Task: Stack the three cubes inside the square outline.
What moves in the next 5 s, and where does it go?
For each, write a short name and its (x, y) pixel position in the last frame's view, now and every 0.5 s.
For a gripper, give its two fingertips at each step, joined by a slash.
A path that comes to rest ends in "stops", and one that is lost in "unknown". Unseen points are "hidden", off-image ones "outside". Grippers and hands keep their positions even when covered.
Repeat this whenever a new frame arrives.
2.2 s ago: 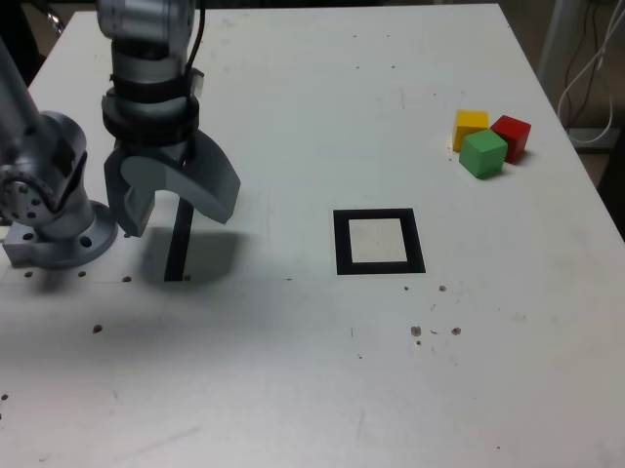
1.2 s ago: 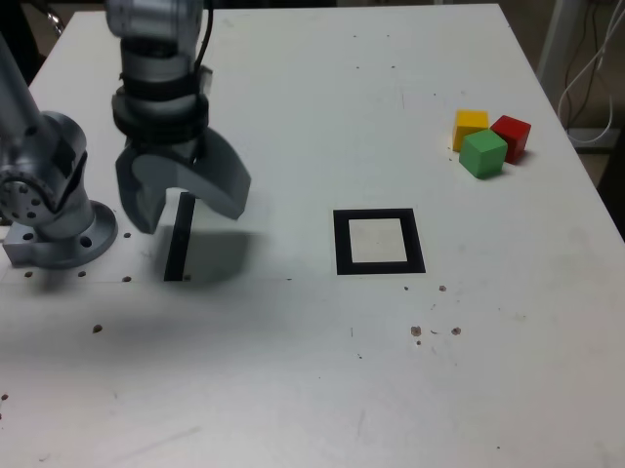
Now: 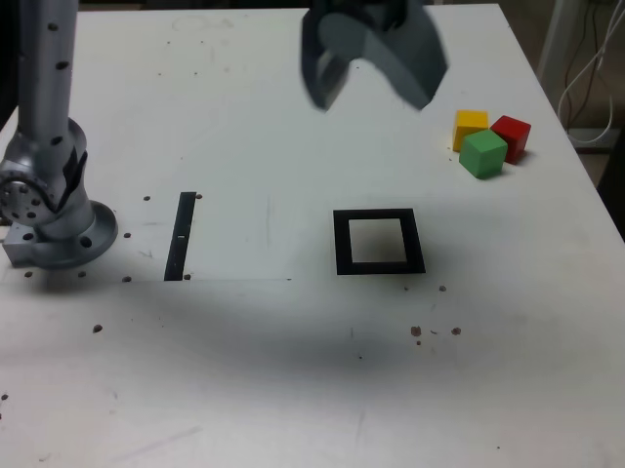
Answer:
yellow cube: (470, 131) (470, 131) (470, 131) (470, 131) (470, 131) (470, 131) (473, 128) (475, 127) (475, 127) (454, 128) (447, 129)
gripper: (416, 135)/(327, 103) (514, 67)/(437, 21) (538, 111)/(477, 59) (555, 132)/(498, 78) (549, 146)/(497, 94) (555, 156)/(504, 105) (559, 155)/(507, 106) (561, 144)/(509, 94) (575, 144)/(520, 96) (551, 164)/(500, 114) (551, 166)/(502, 121)

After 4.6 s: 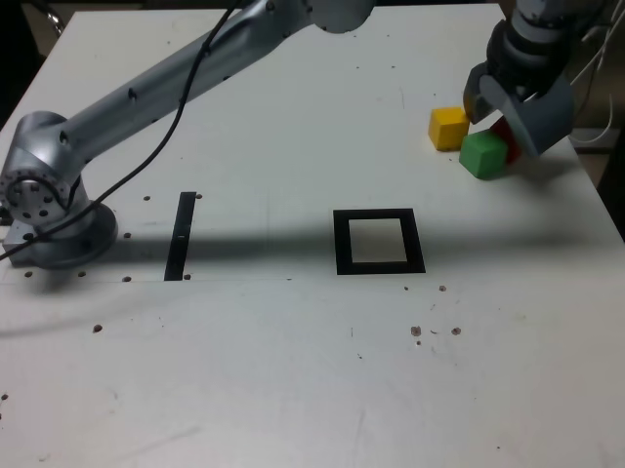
red cube: (507, 140) (505, 140) (502, 140) (496, 136) (489, 133) (492, 119) (459, 100) (402, 145) (370, 198) (369, 217) (371, 222)
gripper: (545, 167)/(495, 116) (556, 165)/(505, 122) (541, 169)/(497, 130) (518, 151)/(493, 129) (507, 142)/(492, 129) (506, 128)/(492, 117) (495, 81)/(477, 69) (380, 174)/(360, 163) (374, 204)/(353, 199) (377, 229)/(349, 221) (422, 237)/(347, 217)

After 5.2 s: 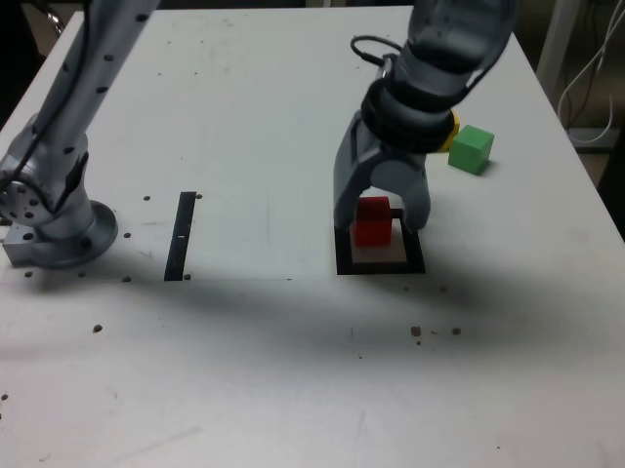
yellow cube: (439, 130) (439, 130) (439, 130) (439, 129) (437, 129) (436, 129) (437, 131) (429, 120) (412, 85) (388, 141) (363, 197)
gripper: (424, 233)/(346, 213) (441, 188)/(357, 166) (439, 111)/(364, 95) (460, 123)/(390, 108) (465, 136)/(404, 121) (453, 144)/(411, 134) (446, 143)/(426, 139) (428, 132)/(419, 130) (413, 83)/(404, 82) (379, 160)/(369, 158) (362, 203)/(351, 200)

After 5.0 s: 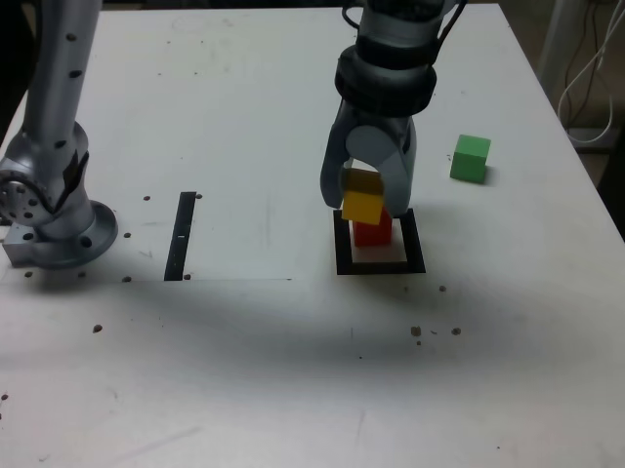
gripper: (362, 203)/(351, 200) (368, 194)/(351, 190) (387, 200)/(356, 193) (399, 203)/(359, 194) (426, 216)/(347, 197) (426, 179)/(340, 155) (476, 119)/(391, 95) (505, 132)/(428, 108) (502, 176)/(437, 148) (502, 189)/(444, 162) (493, 181)/(449, 163)

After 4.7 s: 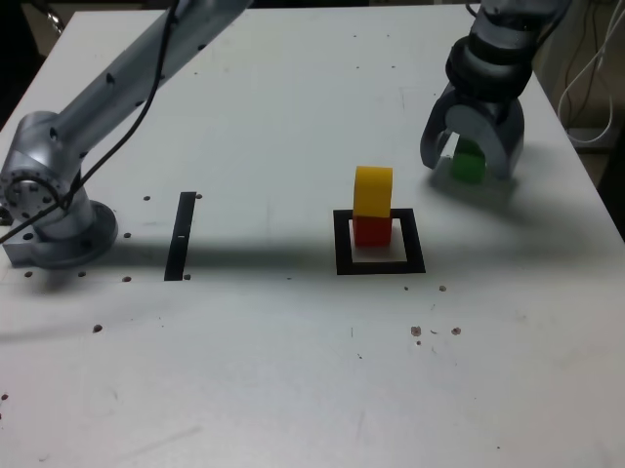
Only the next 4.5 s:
green cube: (470, 159) (466, 159) (455, 140) (440, 116) (397, 125) (371, 142) (370, 160) stops
gripper: (498, 186)/(445, 162) (483, 181)/(450, 168) (464, 171)/(452, 167) (444, 133)/(432, 130) (398, 137)/(384, 133) (367, 155)/(352, 150) (375, 178)/(355, 173) (436, 191)/(347, 165) (421, 150)/(326, 127) (315, 124)/(220, 98)

